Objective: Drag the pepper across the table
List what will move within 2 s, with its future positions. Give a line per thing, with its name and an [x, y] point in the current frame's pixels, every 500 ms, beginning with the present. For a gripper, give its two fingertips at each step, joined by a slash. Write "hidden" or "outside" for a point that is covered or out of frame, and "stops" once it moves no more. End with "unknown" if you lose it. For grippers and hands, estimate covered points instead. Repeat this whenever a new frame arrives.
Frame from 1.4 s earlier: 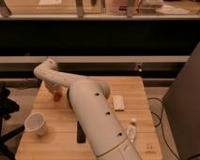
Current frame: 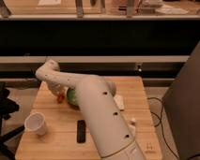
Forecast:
red pepper: [60, 98] [62, 98] [64, 99] [66, 100] [66, 101]
green bowl: [78, 98] [79, 98] [82, 97] [84, 97] [85, 97]
robot's right gripper: [62, 96]/[61, 97] [64, 97]/[62, 97] [67, 97]/[66, 97] [68, 98]/[66, 98] [68, 99]/[67, 99]

